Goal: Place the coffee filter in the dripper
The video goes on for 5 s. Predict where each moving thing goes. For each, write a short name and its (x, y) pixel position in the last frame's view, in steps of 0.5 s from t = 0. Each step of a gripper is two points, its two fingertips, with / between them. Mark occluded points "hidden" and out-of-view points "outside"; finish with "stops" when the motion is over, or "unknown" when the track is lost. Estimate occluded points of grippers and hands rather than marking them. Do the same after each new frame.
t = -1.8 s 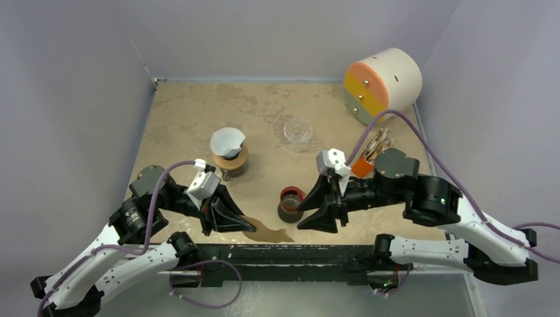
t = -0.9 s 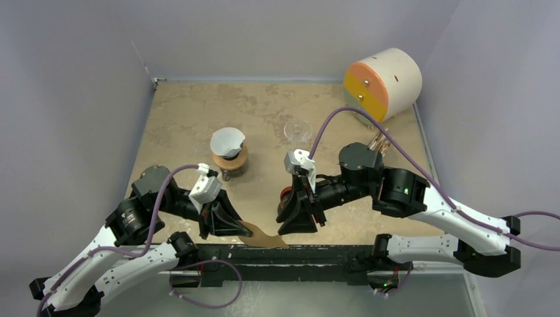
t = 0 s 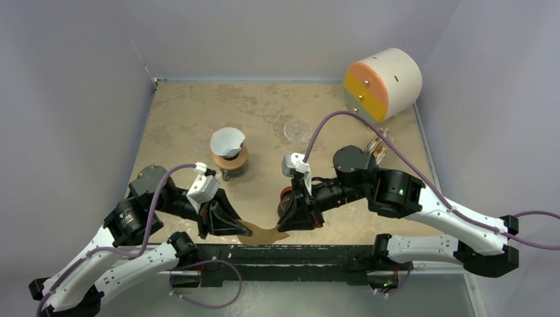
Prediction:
robot's right gripper: (278, 228)/(277, 225) (281, 227)/(280, 225) (280, 231)/(280, 228) (281, 232)/(280, 228) (279, 230)/(278, 223) (281, 227)/(280, 219) (285, 227)/(284, 218) (281, 228)/(280, 220) (280, 227)/(280, 227) (279, 235)/(279, 235) (268, 244)/(268, 244)

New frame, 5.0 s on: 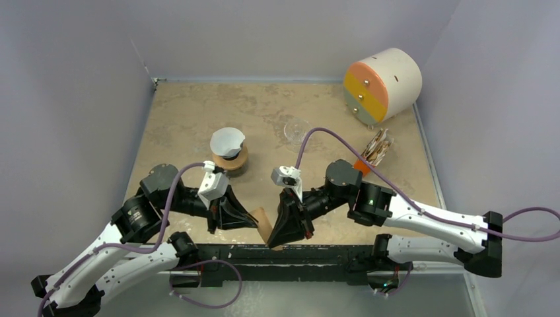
robot's right gripper: (268, 244)/(268, 244) (265, 245)/(265, 245) (269, 236)/(269, 236) (273, 229)/(273, 229) (274, 226)/(274, 226) (274, 228)/(274, 225) (274, 229)/(274, 224) (288, 223)/(288, 216) (287, 226)/(288, 216) stops

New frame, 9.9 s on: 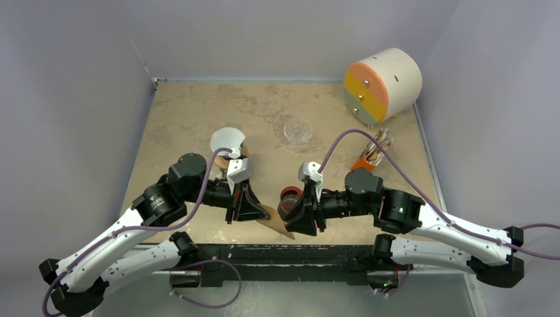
brown paper coffee filter: (275, 222) (275, 222) (275, 222) (276, 220) (278, 211) (283, 188) (284, 172) (285, 168) (283, 174) (282, 181) (284, 189)
robot's left gripper: (270, 215)/(270, 216) (269, 215)/(269, 216) (269, 215)/(269, 216) (270, 215)/(270, 216) (265, 206)/(267, 218) (262, 186)/(269, 197) (282, 176)/(282, 176) (291, 172)/(292, 172) (286, 173)/(286, 173) (281, 176)/(282, 176) (283, 188)/(284, 188)
robot's right gripper: (283, 227)/(284, 218) (278, 225)/(280, 217) (280, 227)/(281, 218) (277, 224)/(277, 223) (284, 215)/(284, 215) (292, 195)/(292, 195) (290, 182)/(290, 182) (291, 179)/(291, 179) (293, 177)/(293, 177) (286, 183)/(286, 183) (289, 191)/(289, 191)

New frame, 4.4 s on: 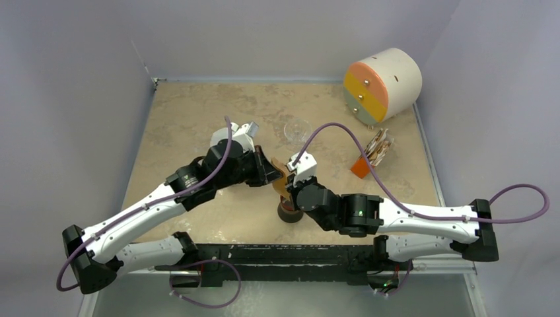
brown paper coffee filter: (282, 180) (284, 188) (286, 193) (291, 191) (316, 163) (335, 159) (340, 159) (341, 161) (341, 162) (342, 167) (344, 170)
clear glass dripper: (297, 134) (297, 134) (297, 134) (297, 134) (297, 134) (297, 134) (297, 134) (299, 134) (300, 135) (299, 130) (294, 150)
robot's left gripper: (281, 174)/(282, 174) (284, 186)/(285, 186) (285, 188)/(286, 188) (288, 183)/(290, 183) (277, 137)/(287, 139) (278, 121)/(291, 121) (277, 126)/(289, 126) (282, 133)/(288, 133) (289, 130)/(290, 130) (289, 120)/(290, 120) (274, 132)/(275, 133)
robot's right gripper: (287, 183)/(287, 183) (289, 190)/(289, 190) (291, 195)/(291, 195) (295, 191)/(295, 191) (318, 168)/(318, 168) (336, 162)/(336, 162) (340, 162)/(340, 162) (340, 164)/(340, 164) (340, 166)/(340, 166) (343, 170)/(343, 170) (344, 173)/(344, 173)

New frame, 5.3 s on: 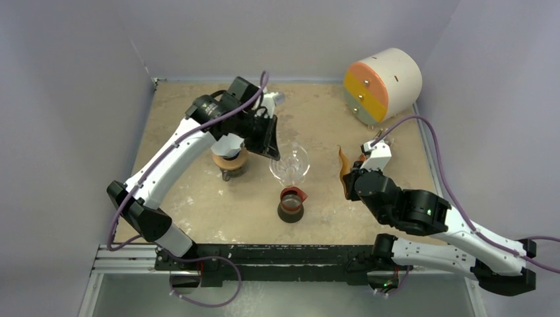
brown paper coffee filter: (345, 172) (346, 174) (347, 176) (347, 176) (345, 176) (343, 176) (342, 177) (336, 173) (322, 162) (309, 152) (305, 150)
clear glass dripper: (290, 164) (292, 174) (294, 185) (294, 187) stops
robot's left gripper: (278, 158)/(279, 158) (279, 180)/(280, 180) (283, 178)/(285, 178) (283, 181)/(284, 181) (282, 182)/(283, 182) (280, 185)/(282, 185) (281, 185)/(283, 185) (277, 178)/(289, 181) (288, 158)/(291, 159) (306, 142)/(306, 142) (311, 142)/(312, 142)
robot's right gripper: (344, 175)/(344, 175) (346, 178)/(346, 178) (346, 180)/(346, 180) (346, 180)/(346, 180) (344, 180)/(344, 180) (342, 181)/(342, 181) (341, 181)/(341, 181) (338, 181)/(338, 181) (320, 166)/(320, 166) (311, 157)/(311, 157) (309, 150)/(309, 150)

